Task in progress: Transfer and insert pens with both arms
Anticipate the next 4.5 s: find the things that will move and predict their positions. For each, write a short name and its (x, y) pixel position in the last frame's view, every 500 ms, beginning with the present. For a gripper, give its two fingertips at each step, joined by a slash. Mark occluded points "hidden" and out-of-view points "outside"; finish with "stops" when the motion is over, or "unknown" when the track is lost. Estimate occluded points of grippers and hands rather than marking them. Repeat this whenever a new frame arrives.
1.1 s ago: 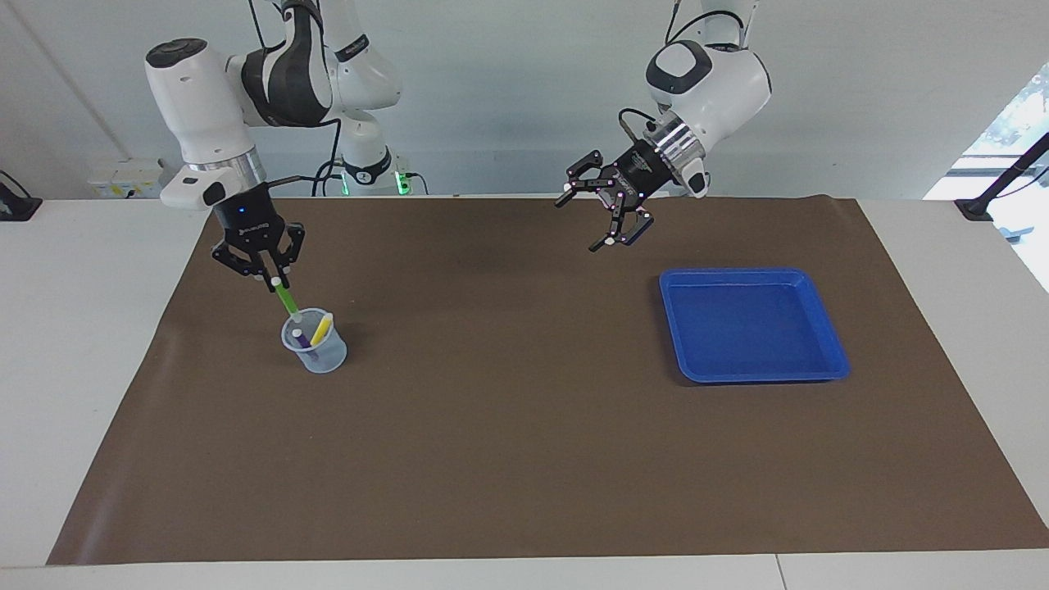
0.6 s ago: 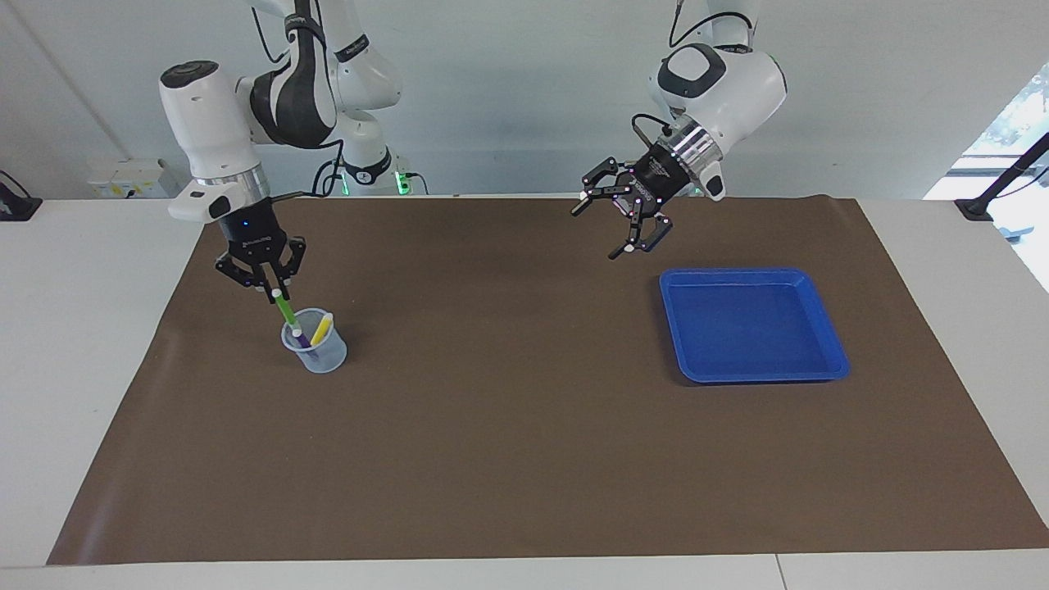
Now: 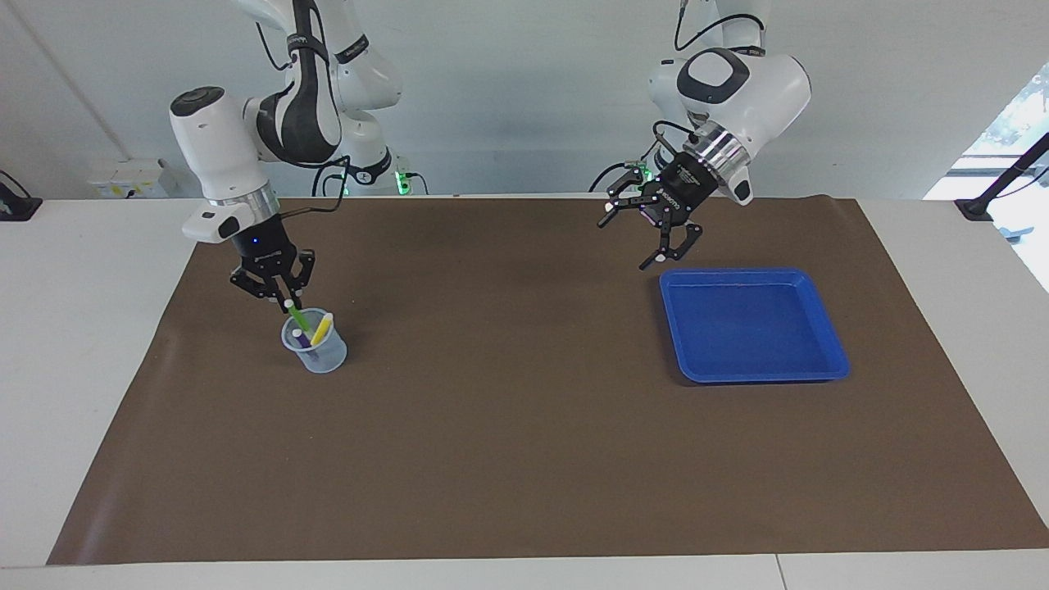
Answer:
robot's left gripper: (646, 270)/(607, 231) (667, 293)/(629, 257) (704, 299)/(677, 260) (752, 269)/(758, 236) (773, 232)/(813, 215) (766, 217)/(815, 214) (760, 216)/(812, 216) (765, 204)/(819, 206) (768, 199)/(823, 202) (771, 200)/(826, 202)
robot's right gripper: (290, 312)/(300, 309) (287, 315)/(311, 309) (258, 313)/(310, 300) (213, 276)/(272, 270) (197, 240)/(258, 242) (214, 222)/(274, 226) (216, 222)/(276, 226) (224, 223)/(284, 226) stops

